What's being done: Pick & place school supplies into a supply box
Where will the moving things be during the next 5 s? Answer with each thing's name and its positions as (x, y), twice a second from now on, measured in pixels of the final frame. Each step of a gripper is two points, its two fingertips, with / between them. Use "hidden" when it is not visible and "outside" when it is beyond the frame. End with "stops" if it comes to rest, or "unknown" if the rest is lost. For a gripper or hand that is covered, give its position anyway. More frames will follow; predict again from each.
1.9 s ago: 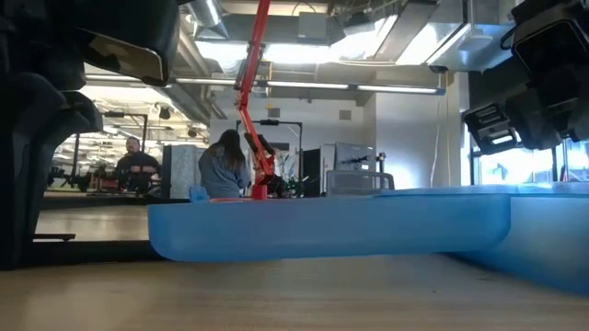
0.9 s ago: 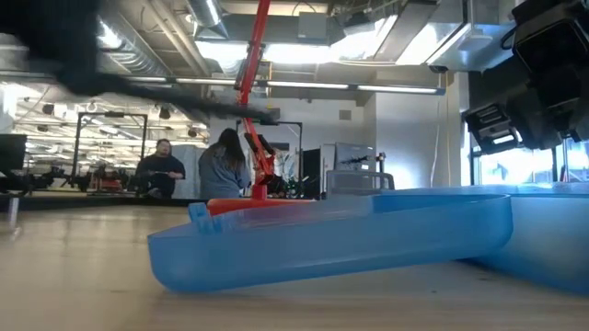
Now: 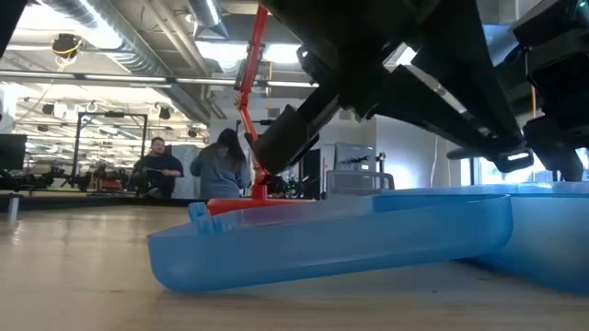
blue plastic supply box: (433, 237) (433, 237) (434, 237) (434, 237) (434, 237) (434, 236) (430, 229) (427, 227) (434, 226) (439, 230) (442, 229)
robot's left gripper: (502, 149)/(510, 142) (488, 181)/(502, 169) (486, 176)/(514, 151) (310, 90)/(346, 61) outside (244, 326)/(320, 311) (222, 246)/(261, 237) (230, 258)/(267, 248) (242, 244)/(273, 237) (236, 235)/(263, 233) (243, 231)/(266, 234)
robot's right gripper: outside/(567, 183) outside/(571, 188) outside/(571, 188) outside/(572, 188) (569, 172)/(544, 180) (552, 167)/(532, 175) (552, 168)/(531, 175) (481, 160)/(467, 158) (500, 207)/(486, 206) (545, 232)/(522, 233) (541, 235)/(520, 236)

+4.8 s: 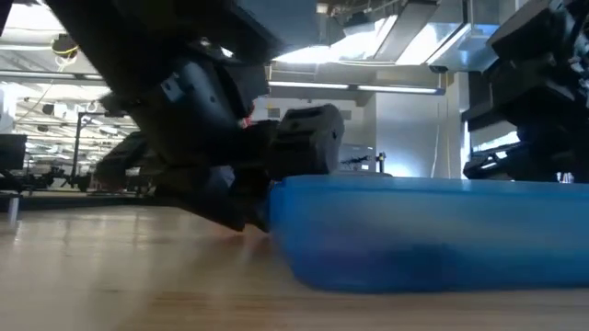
blue plastic supply box: (442, 232) (442, 225) (440, 218) (434, 214) (418, 204) (410, 199) (406, 194) (412, 190) (439, 196) (444, 203) (449, 206)
robot's left gripper: (244, 227)/(267, 229) (244, 228)/(266, 231) (241, 230)/(262, 233) (237, 229)/(258, 233) (240, 211)/(260, 214) (240, 195)/(260, 196) (256, 125)/(276, 120) (259, 114)/(278, 109) (223, 93)/(243, 83) (218, 71)/(239, 58) (316, 76)/(335, 64)
robot's right gripper: (563, 220)/(536, 224) (514, 228)/(497, 229) (463, 209)/(451, 203) (445, 191)/(435, 181) (443, 174)/(433, 162) (450, 136)/(439, 125) (489, 75)/(470, 68) (490, 51)/(462, 47) (455, 127)/(421, 116) (442, 192)/(410, 183) (524, 84)/(477, 85)

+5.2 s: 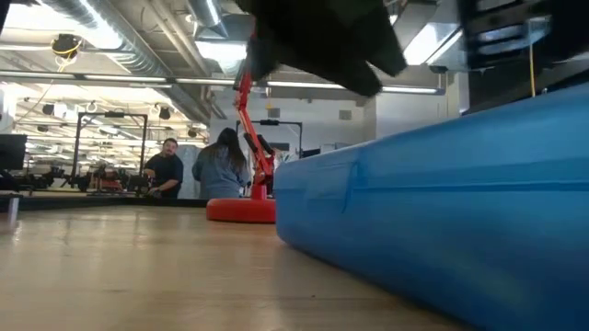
blue plastic supply box: (451, 207) (448, 207) (382, 207) (317, 208) (288, 205) (278, 204) (274, 203) (272, 203) stops
robot's left gripper: (377, 88)/(395, 70) (346, 154)/(360, 147) (311, 181)/(329, 172) (309, 184)/(328, 177) (299, 193)/(315, 190) (302, 190)/(319, 187) (301, 193)/(317, 191) (304, 183)/(320, 180) (284, 68)/(295, 57) (207, 41)/(211, 26) (165, 142)/(169, 132)
robot's right gripper: outside outside outside (455, 242)/(441, 231) (409, 235)/(402, 225) (394, 232)/(388, 223) (392, 232)/(386, 223) (393, 232)/(387, 223) (437, 180)/(429, 175) (562, 99)/(538, 106) (556, 85)/(533, 95)

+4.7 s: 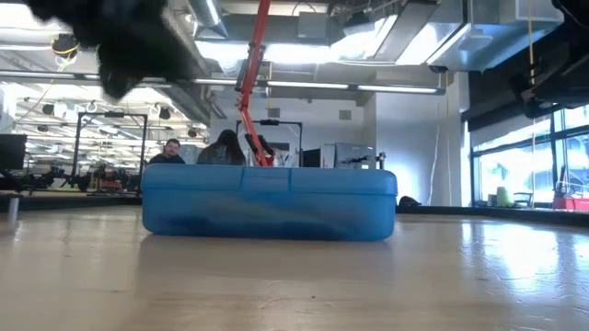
blue plastic supply box: (269, 201) (269, 201) (310, 203) stops
robot's left gripper: (202, 72)/(203, 55) (155, 166)/(161, 158) (181, 199)/(188, 192) (184, 120)/(186, 106) (187, 64)/(182, 47) (154, 72)/(145, 58) (150, 89)/(143, 79) (156, 80)/(150, 71) (161, 85)/(157, 78) stops
robot's right gripper: (555, 87)/(532, 97) (556, 88)/(533, 97) (556, 96)/(533, 104) (559, 101)/(536, 108) (534, 131)/(516, 136) (512, 145)/(499, 148) (500, 108)/(487, 115) (490, 96)/(481, 103) (480, 67)/(473, 74) (470, 78)/(467, 83) (475, 74)/(470, 77)

